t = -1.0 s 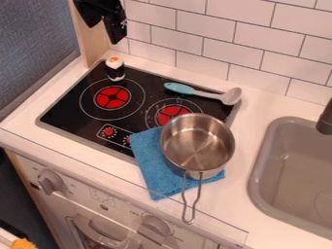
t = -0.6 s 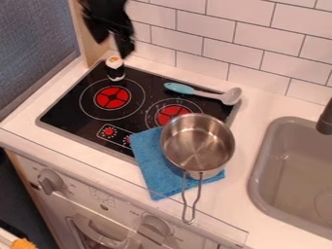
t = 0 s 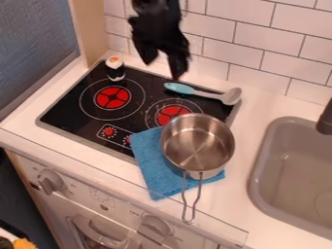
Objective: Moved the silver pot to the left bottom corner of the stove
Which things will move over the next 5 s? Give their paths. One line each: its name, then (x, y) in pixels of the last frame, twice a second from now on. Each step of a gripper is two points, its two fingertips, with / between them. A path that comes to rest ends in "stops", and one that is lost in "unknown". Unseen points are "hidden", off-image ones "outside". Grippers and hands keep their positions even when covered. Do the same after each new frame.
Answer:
silver pot with wire handle: (197, 150) (198, 151) (200, 152) (202, 155) (197, 162) (195, 145) (169, 107) (124, 88) (89, 99) (77, 108) (79, 103)
black robot gripper: (147, 63)/(177, 79) (167, 112)/(196, 132) (158, 138)/(188, 158) (164, 144)/(176, 151) (166, 148)/(173, 151) (165, 133)/(171, 135) (137, 106)/(143, 106) (88, 89)/(95, 88) (52, 100)/(60, 100) (42, 108)/(49, 107) (45, 107)/(52, 106)

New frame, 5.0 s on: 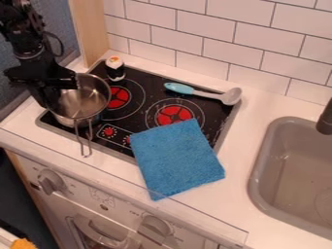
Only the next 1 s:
black robot gripper: (45, 107)/(52, 106) (40, 100)/(68, 101) (41, 72)/(78, 78)

